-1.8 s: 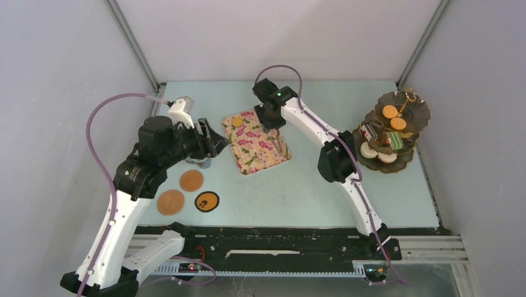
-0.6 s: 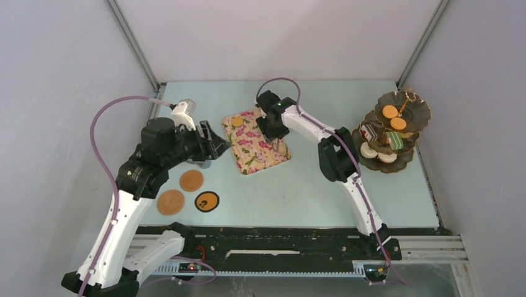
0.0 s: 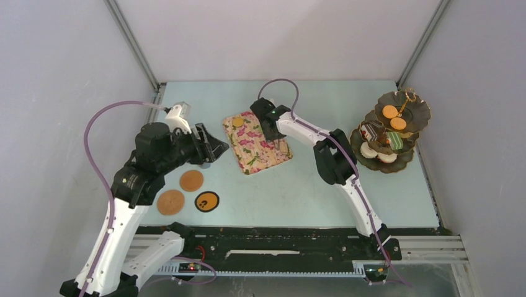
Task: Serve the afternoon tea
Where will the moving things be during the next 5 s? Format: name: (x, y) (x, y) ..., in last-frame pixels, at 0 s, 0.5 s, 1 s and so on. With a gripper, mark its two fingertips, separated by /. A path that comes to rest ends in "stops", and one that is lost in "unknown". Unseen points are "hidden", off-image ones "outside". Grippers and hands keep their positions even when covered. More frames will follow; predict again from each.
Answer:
pink-tipped metal tongs: (274, 134) (274, 130) (273, 129) (274, 134) (273, 136) (272, 136) (271, 134) (292, 119) (347, 112) (385, 121) (401, 130)
green macaron: hidden (264, 129) (263, 129) hidden hidden hidden hidden (308, 92) (349, 99) hidden hidden
robot's left gripper: (214, 145)/(227, 145) (212, 151)/(225, 150) (213, 152)/(225, 151) (212, 154)/(225, 153) (213, 155)/(225, 154) (212, 156)/(224, 155) (211, 156)/(224, 155) (213, 153)/(226, 153) (228, 153)/(241, 158) (228, 156)/(242, 163) (227, 158)/(241, 167)
robot's right gripper: (274, 139)/(281, 137) (280, 135)/(282, 134) (272, 134)/(276, 133) (273, 148)/(278, 146) (269, 147)/(279, 142) (266, 143)/(272, 139) (269, 139)/(273, 137) (276, 127)/(282, 125) (361, 114)/(368, 116) (385, 136)/(393, 138) (407, 148)/(414, 152)

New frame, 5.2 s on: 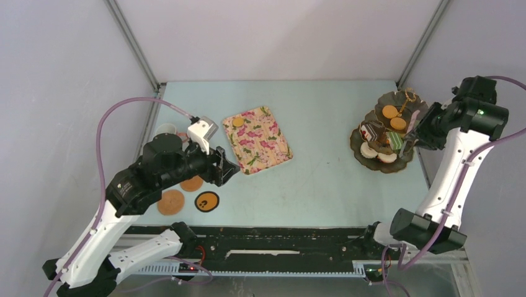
pink-tipped metal tongs: (409, 134) (413, 125) (415, 120) (416, 119) (416, 117) (416, 116) (416, 115) (405, 160) (399, 200) stops
robot's right gripper: (408, 138)/(415, 143) (412, 125)/(416, 130) (415, 123)/(419, 128) (414, 121)/(419, 128) (414, 119)/(420, 127) (415, 118)/(421, 126) (416, 115)/(423, 124) (415, 115)/(423, 123) (397, 158)/(407, 171) (399, 187)/(404, 201) (397, 194)/(400, 205)

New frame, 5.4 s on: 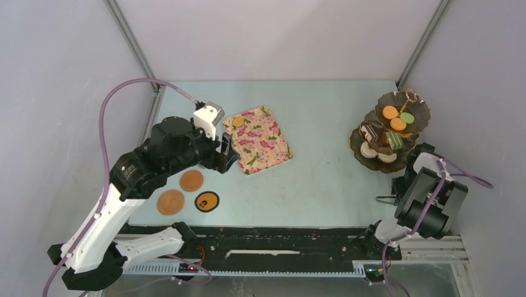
pink-tipped metal tongs: (399, 202) (374, 195) (344, 186) (314, 178) (306, 178) (307, 176) (307, 176) (303, 178) (297, 181) (290, 184) (290, 187)
robot's left gripper: (220, 144)/(238, 154) (220, 140)/(238, 148) (211, 143)/(229, 150) (206, 146)/(224, 153) (203, 146)/(221, 152) (204, 145)/(223, 151) (211, 145)/(229, 150) (214, 146)/(231, 150) (218, 151)/(233, 154) (222, 154)/(236, 158) (222, 155)/(236, 159)
robot's right gripper: (394, 195)/(397, 205) (391, 196)/(392, 199) (346, 194)/(349, 197) (319, 179)/(322, 177) (292, 191)/(308, 174) (305, 188)/(325, 178) (299, 179)/(319, 172) (291, 176)/(309, 170) (288, 181)/(304, 180) (280, 181)/(296, 177) (286, 187)/(296, 184)

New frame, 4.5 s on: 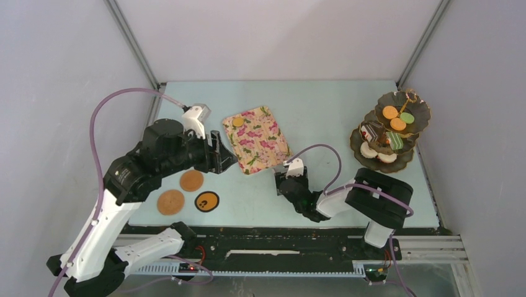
pink-tipped metal tongs: (289, 185) (290, 187) (291, 189) (280, 181) (266, 172) (259, 170) (260, 172) (251, 158) (251, 156) stops
robot's left gripper: (222, 154)/(236, 158) (222, 155)/(236, 158) (225, 157)/(239, 160) (258, 171)/(268, 170) (244, 165)/(259, 165) (255, 168)/(265, 171) (262, 167)/(262, 167) (251, 156)/(251, 156) (247, 155)/(247, 155) stops
robot's right gripper: (279, 180)/(295, 177) (287, 187)/(296, 184) (286, 184)/(292, 184) (269, 158)/(275, 162) (263, 157)/(268, 161) (263, 162)/(268, 165) (263, 162)/(270, 166) (274, 158)/(290, 163) (255, 172)/(272, 172) (240, 166)/(253, 165) (245, 165)/(254, 164)

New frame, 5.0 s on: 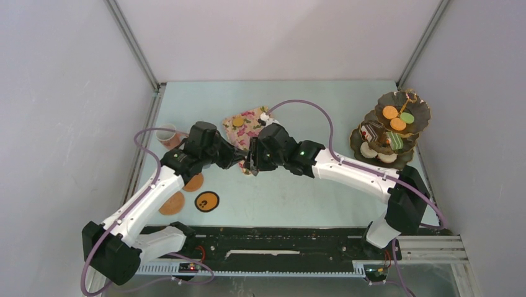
pink-tipped metal tongs: (251, 153) (254, 148) (257, 143) (253, 129) (253, 124) (253, 118) (253, 110) (251, 113) (252, 115) (251, 117) (249, 122)
robot's left gripper: (246, 154)/(246, 154) (239, 155)/(245, 146) (203, 147)/(216, 138) (192, 159)/(207, 151) (188, 162)/(204, 154) (189, 163)/(204, 154) (190, 163)/(205, 155) stops
robot's right gripper: (245, 165)/(254, 164) (247, 163)/(253, 163) (256, 153)/(262, 155) (249, 135)/(255, 136) (252, 131)/(258, 130) (250, 116)/(256, 116) (251, 111)/(257, 110) (245, 113)/(251, 111) (248, 115)/(254, 113) (247, 116)/(253, 114) (244, 122)/(250, 120)

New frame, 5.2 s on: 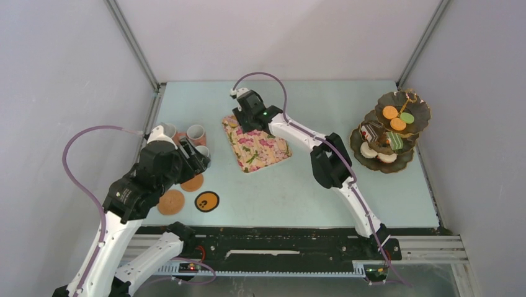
pink-tipped metal tongs: (248, 124) (248, 125) (245, 129) (244, 133) (244, 135) (244, 137) (245, 138) (246, 138) (247, 138) (259, 143) (268, 154)
round yellow-orange biscuit: (234, 123) (235, 123) hidden hidden hidden hidden hidden hidden (229, 126) (243, 135) (251, 144)
robot's left gripper: (192, 166)/(208, 158) (193, 169)/(209, 161) (194, 171)/(209, 162) (194, 172)/(209, 164) (195, 175)/(210, 166) (194, 176)/(209, 168) (194, 178)/(210, 170) (195, 179)/(210, 171) (195, 179)/(210, 170) (196, 178)/(211, 169) (200, 175)/(215, 167)
robot's right gripper: (243, 127)/(249, 124) (245, 131)/(251, 127) (240, 133)/(254, 124) (237, 135)/(251, 128) (240, 141)/(252, 135) (240, 142)/(249, 136) (240, 143)/(247, 137) (244, 140)/(248, 137) (247, 141)/(251, 139) (260, 148)/(264, 145) (274, 163)/(278, 161)

